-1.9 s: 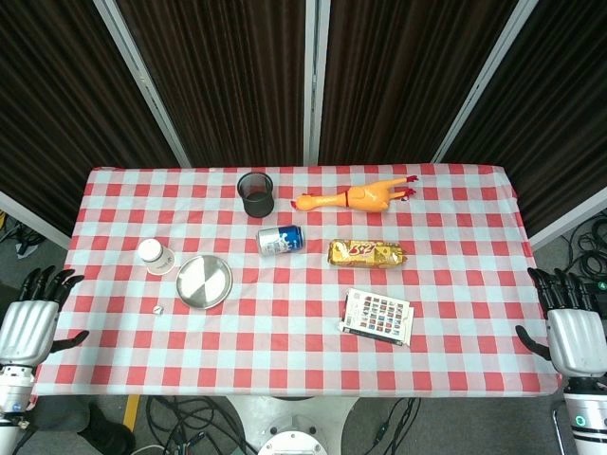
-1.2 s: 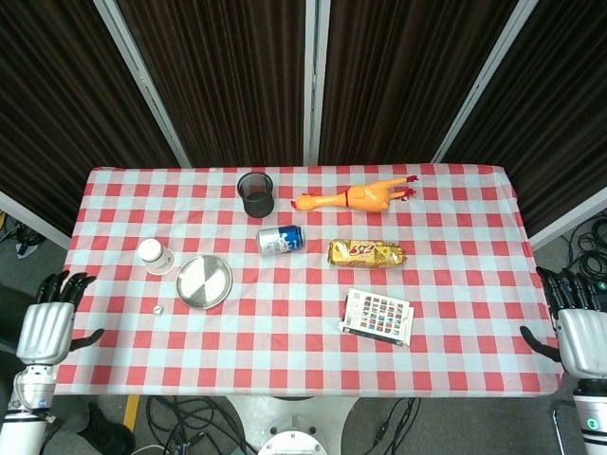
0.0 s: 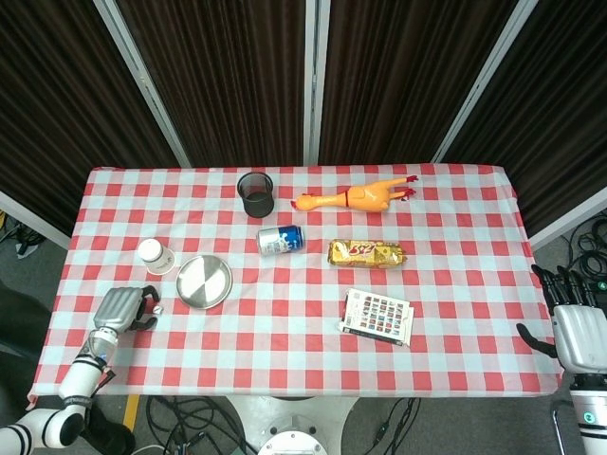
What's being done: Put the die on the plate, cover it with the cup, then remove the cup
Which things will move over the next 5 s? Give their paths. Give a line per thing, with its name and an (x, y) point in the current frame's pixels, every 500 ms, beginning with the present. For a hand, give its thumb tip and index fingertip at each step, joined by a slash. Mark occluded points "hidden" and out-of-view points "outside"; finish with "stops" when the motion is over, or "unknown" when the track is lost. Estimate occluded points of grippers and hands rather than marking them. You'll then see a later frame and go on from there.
small white die: (157, 310) (161, 308) (189, 290) (198, 287) (199, 287) (199, 287) (199, 287) (199, 287) hidden hidden hidden
white paper cup: (156, 257) (156, 257) (156, 257) (156, 257) (156, 257) (156, 257) (156, 257) (156, 253) (193, 275) (203, 280) (193, 269)
left robot hand: (156, 319)/(157, 300) (162, 314)/(162, 303) (187, 295)/(188, 284) (180, 288)/(180, 257) (143, 281)/(132, 251) (155, 269)/(143, 239) (160, 266)/(149, 238) (158, 258)/(149, 237) (192, 284)/(189, 258) (203, 289)/(200, 263) (193, 277)/(188, 252)

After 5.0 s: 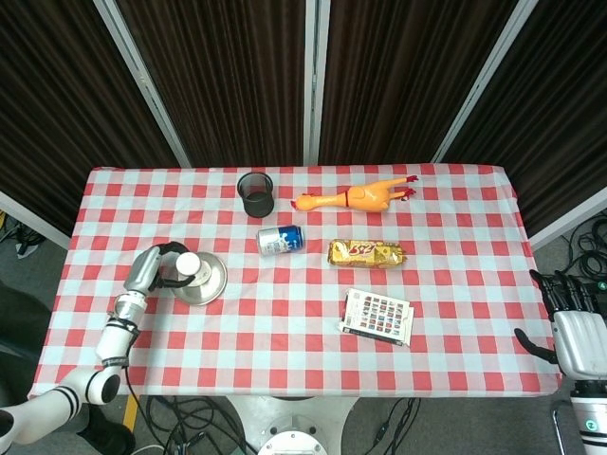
white paper cup: (193, 269) (191, 267) (194, 275) (196, 279) (196, 279) (192, 276) (190, 275) (191, 276) (187, 273) (181, 268) (177, 266)
round metal plate: (199, 278) (200, 279) (197, 277) (200, 282) (197, 280) (191, 277) (192, 278) (191, 277) stops
left robot hand: (193, 277)/(188, 252) (191, 276)/(184, 251) (195, 283)/(190, 258) (197, 288)/(193, 263) (198, 289)/(193, 263) (195, 286)/(190, 260) (192, 284)/(186, 259) (195, 287)/(189, 262) (190, 282)/(184, 257) (181, 275)/(174, 251) (178, 274)/(170, 249)

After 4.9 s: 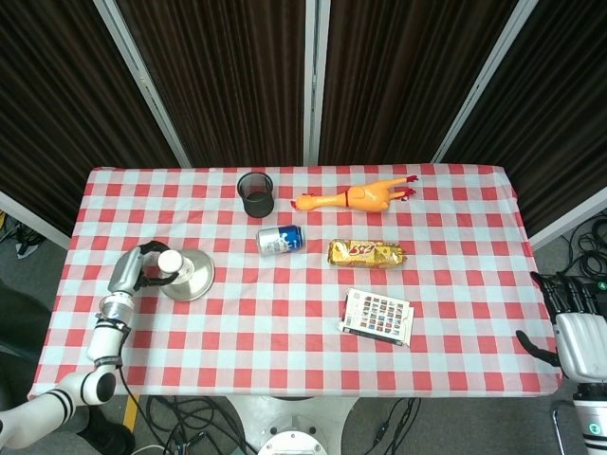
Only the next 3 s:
white paper cup: (176, 266) (178, 266) (186, 273) (191, 279) (182, 270) (160, 253) (155, 248)
left robot hand: (177, 274)/(170, 249) (179, 273)/(171, 249) (186, 282)/(180, 256) (190, 288)/(185, 262) (182, 278)/(175, 253) (162, 260)/(153, 237) (139, 254)/(125, 217)

